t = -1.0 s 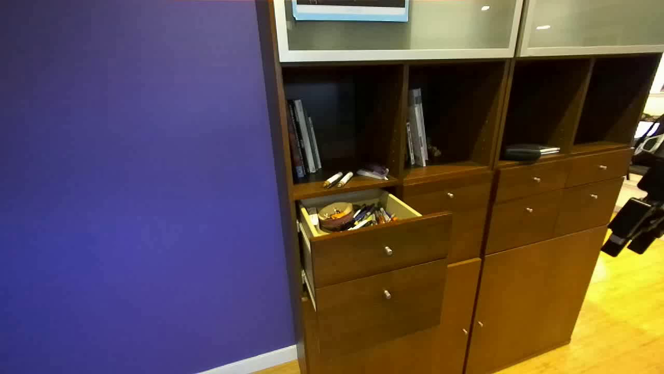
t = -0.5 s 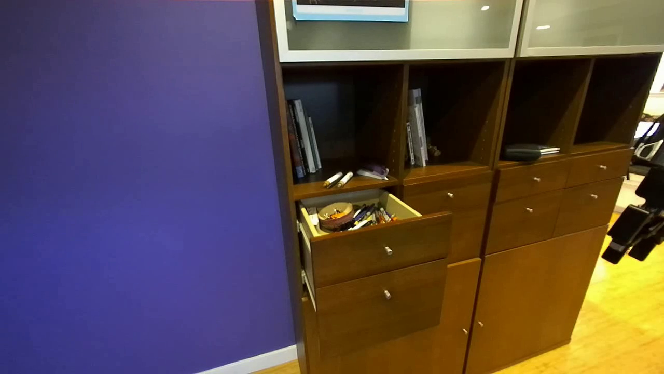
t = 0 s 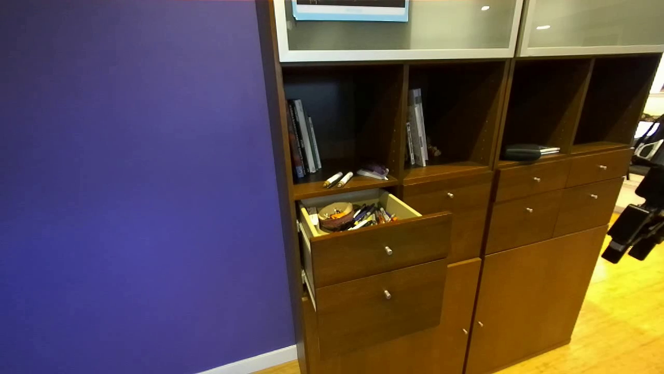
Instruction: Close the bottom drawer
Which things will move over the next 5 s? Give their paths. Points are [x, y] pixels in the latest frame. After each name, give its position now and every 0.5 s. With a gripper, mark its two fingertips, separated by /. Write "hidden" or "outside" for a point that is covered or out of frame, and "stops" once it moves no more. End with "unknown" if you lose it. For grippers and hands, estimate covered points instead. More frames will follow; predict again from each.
large brown wooden drawer: [377, 305] [377, 305] [377, 305] [377, 305] [377, 305] [377, 305] [375, 302] [368, 291] [361, 279] [356, 269] [353, 264]
gripper: [634, 256]/[609, 259] [581, 267]/[563, 261] [524, 295]/[508, 278] [471, 297]/[468, 286] [439, 295]/[439, 295] [439, 290]/[439, 290] [435, 287]/[435, 286] [423, 273]/[423, 273] [418, 262]/[418, 262] [405, 255]/[405, 254] [406, 256]/[406, 255]

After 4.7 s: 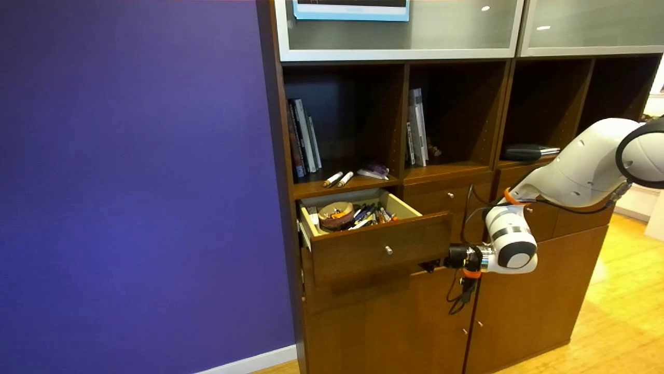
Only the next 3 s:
gripper: [404, 256]/[404, 256] [405, 252]/[405, 252] [405, 253]/[405, 253] [439, 265]/[438, 265] [488, 262]/[478, 253] [522, 257]/[497, 253] [541, 246]/[514, 247]

